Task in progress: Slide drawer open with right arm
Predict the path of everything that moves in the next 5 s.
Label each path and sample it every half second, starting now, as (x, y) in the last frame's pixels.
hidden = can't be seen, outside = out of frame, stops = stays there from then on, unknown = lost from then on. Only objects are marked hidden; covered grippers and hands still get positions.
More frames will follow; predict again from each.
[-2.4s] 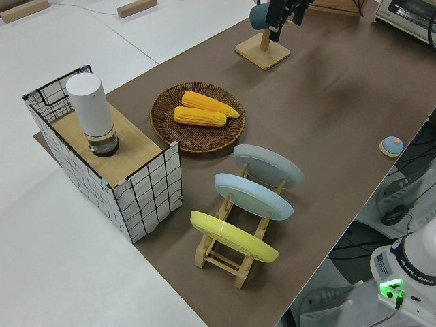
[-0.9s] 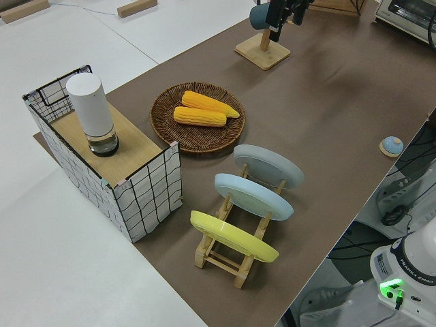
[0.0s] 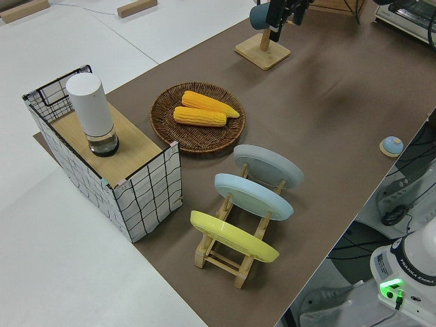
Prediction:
wooden drawer: hidden hidden hidden (341, 2) (345, 2) (348, 3) (351, 4) stops

